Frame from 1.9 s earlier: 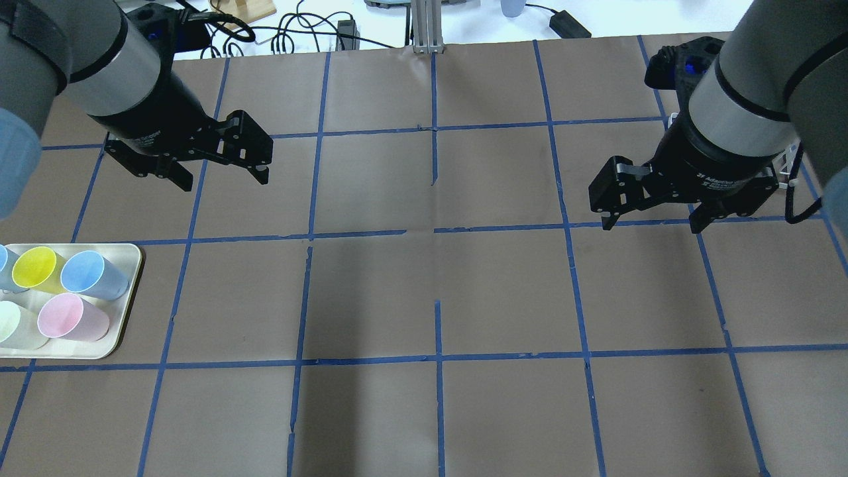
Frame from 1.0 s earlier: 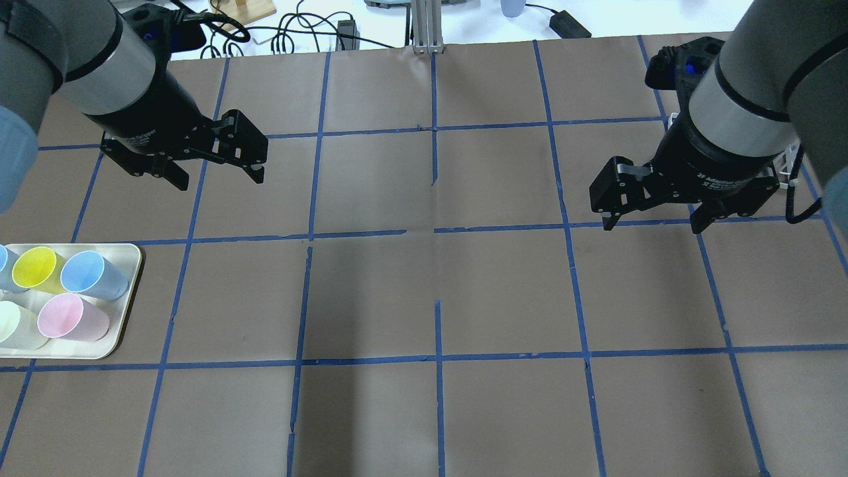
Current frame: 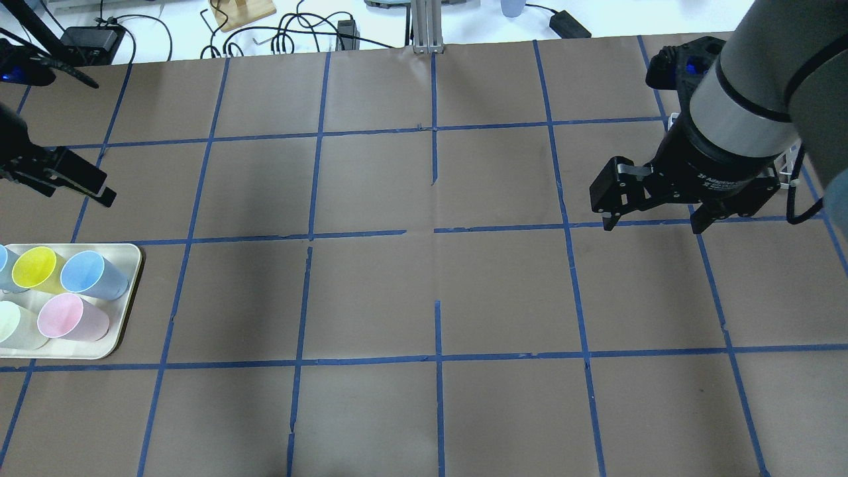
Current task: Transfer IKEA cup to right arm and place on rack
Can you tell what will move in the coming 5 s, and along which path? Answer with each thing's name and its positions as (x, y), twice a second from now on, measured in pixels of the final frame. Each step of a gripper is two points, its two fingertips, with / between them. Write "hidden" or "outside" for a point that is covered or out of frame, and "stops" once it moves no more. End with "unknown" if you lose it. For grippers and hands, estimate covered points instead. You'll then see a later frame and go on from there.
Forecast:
pink plastic cup: (73, 318) (73, 318) (73, 318) (73, 318) (73, 318) (74, 319) (74, 319) (69, 316) (94, 305) (207, 242) (310, 183)
robot's left gripper: (55, 190)/(111, 199) (25, 227)/(73, 242) (15, 261)/(51, 285) (17, 288)/(47, 313) (26, 295)/(54, 318) (44, 307)/(61, 320) (52, 312)/(57, 315) (42, 309)/(43, 310) (69, 303)/(70, 303) (179, 259)/(179, 258) (288, 205)/(289, 204)
robot's right gripper: (611, 222)/(691, 226) (608, 225)/(688, 228) (599, 228)/(677, 233) (586, 226)/(663, 231) (581, 225)/(657, 231) (581, 225)/(656, 232) (548, 215)/(618, 228) (491, 176)/(548, 198) (467, 117)/(503, 159) (451, 118)/(467, 170) (453, 117)/(456, 176)

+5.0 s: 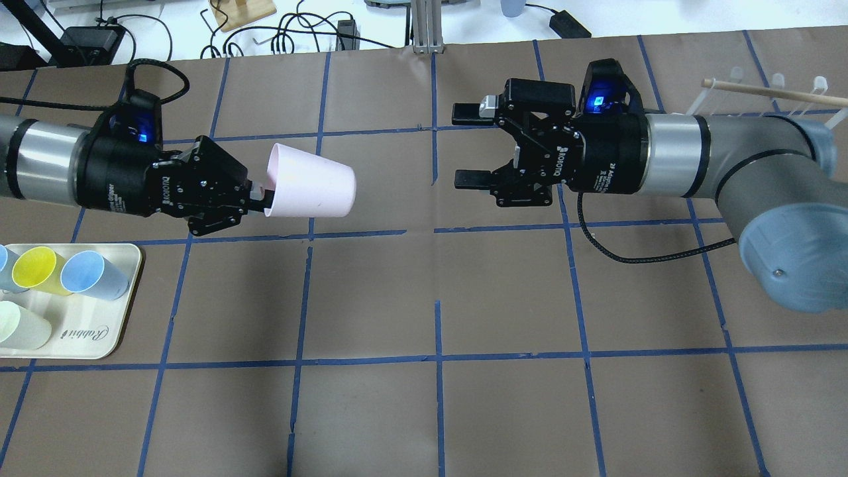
pink plastic cup: (310, 183) (363, 154) (394, 141) (414, 146) (427, 153) (429, 154) (427, 153) (428, 150) (440, 134) (469, 130) (519, 162)
robot's left gripper: (288, 205)/(289, 204) (346, 179)/(346, 178) (377, 171)/(377, 170) (396, 177)/(396, 175) (407, 182)/(407, 181) (409, 183)/(409, 181) (409, 182)/(409, 180) (404, 194)/(406, 164) (364, 204)/(371, 137) (280, 225)/(314, 179) (239, 217)/(299, 204)
robot's right gripper: (453, 117)/(456, 176) (454, 120)/(454, 181) (455, 113)/(452, 178) (453, 111)/(450, 178) (448, 114)/(445, 176) (447, 113)/(444, 176) (442, 117)/(440, 173) (443, 117)/(440, 171) (450, 108)/(446, 162) (490, 87)/(483, 141) (517, 138)/(531, 179)

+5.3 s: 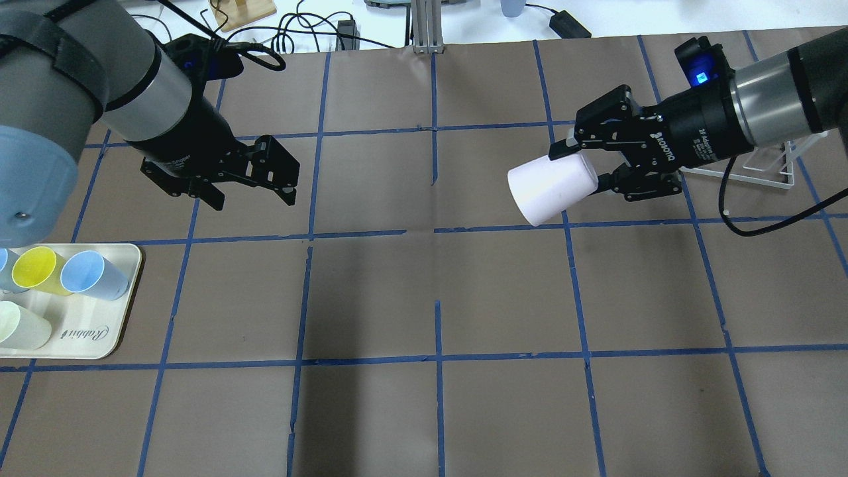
pink plastic cup: (553, 187) (628, 198) (677, 166) (714, 124) (729, 118) (743, 111) (740, 114) (738, 116) (735, 122) (728, 133) (723, 139)
robot's left gripper: (225, 203)/(290, 197) (214, 180)/(281, 168) (217, 168)/(283, 156) (218, 167)/(284, 155) (220, 154)/(285, 142) (206, 156)/(273, 146) (194, 158)/(263, 151) stops
robot's right gripper: (554, 155)/(580, 188) (619, 174)/(657, 184) (664, 151)/(703, 141) (703, 115)/(737, 94) (736, 103)/(767, 80) (734, 107)/(763, 85) (731, 111)/(760, 89) (729, 113)/(757, 92) (726, 118)/(754, 97) (723, 127)/(750, 107) (720, 131)/(758, 104)

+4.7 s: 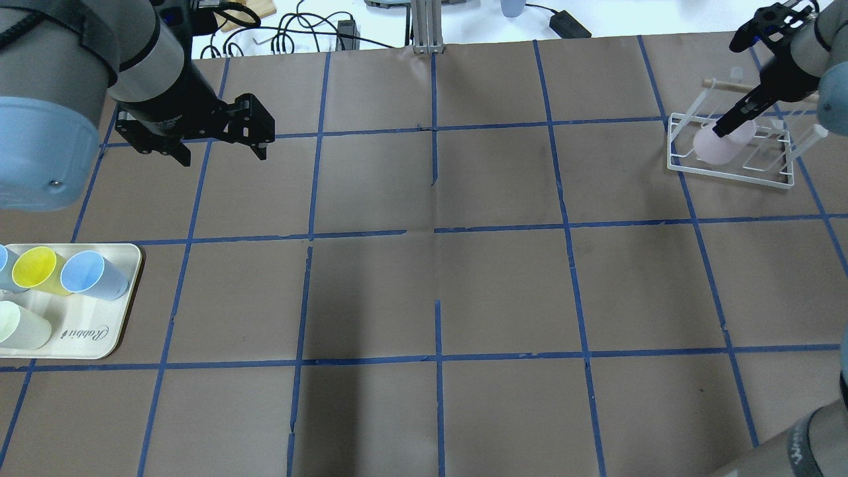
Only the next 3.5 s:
robot's right gripper: (722, 129)/(750, 109) (722, 130)/(761, 103) (733, 126)/(779, 103) (710, 136)/(770, 124) (620, 172)/(689, 172) (609, 232)/(686, 235) (616, 240)/(695, 243) (612, 201)/(690, 204)

